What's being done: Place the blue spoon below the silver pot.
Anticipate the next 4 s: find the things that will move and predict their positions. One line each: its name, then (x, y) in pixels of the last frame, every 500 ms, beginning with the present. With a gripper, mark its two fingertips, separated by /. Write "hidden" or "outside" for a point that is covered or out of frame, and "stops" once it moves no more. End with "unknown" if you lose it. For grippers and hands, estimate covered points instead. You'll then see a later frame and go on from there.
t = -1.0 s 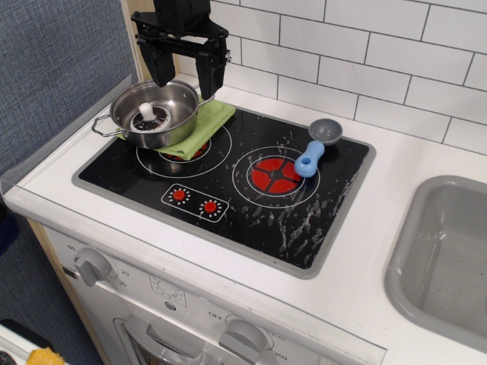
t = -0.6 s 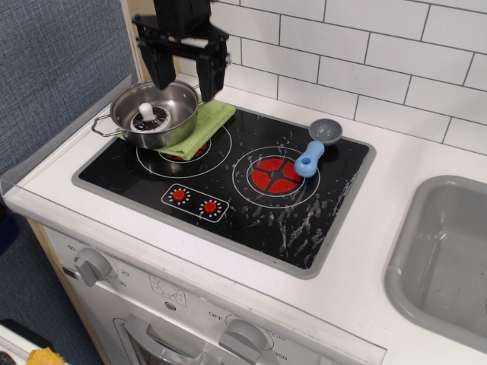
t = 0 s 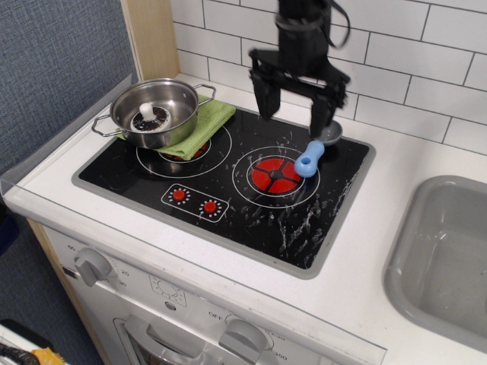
blue-handled spoon with grey bowl: (317, 147) (317, 147) (314, 146) (289, 127) (173, 132) (141, 154) (109, 176) stops
black robot gripper: (267, 118)/(316, 137) (290, 152)/(336, 168) (296, 162)/(320, 170) (272, 143)/(294, 152) (155, 144)/(177, 154) (122, 167)/(143, 177) (88, 189)/(109, 200) (81, 170)/(120, 190) (74, 149)/(114, 168)

